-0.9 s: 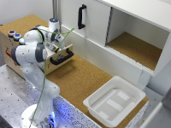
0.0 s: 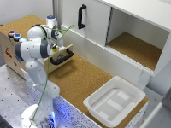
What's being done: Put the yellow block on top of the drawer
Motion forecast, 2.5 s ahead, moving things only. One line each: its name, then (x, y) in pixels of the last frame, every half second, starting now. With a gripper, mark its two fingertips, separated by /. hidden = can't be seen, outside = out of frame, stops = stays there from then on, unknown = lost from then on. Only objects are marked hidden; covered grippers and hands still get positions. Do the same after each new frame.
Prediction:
yellow block: (55, 49) (54, 49) (54, 45) (53, 37) (49, 32) (47, 29)
gripper: (59, 48)/(52, 44) (59, 47)/(55, 45) (57, 44)/(55, 42) (53, 33)/(50, 32) (46, 27)/(43, 27) (41, 26)/(38, 26)

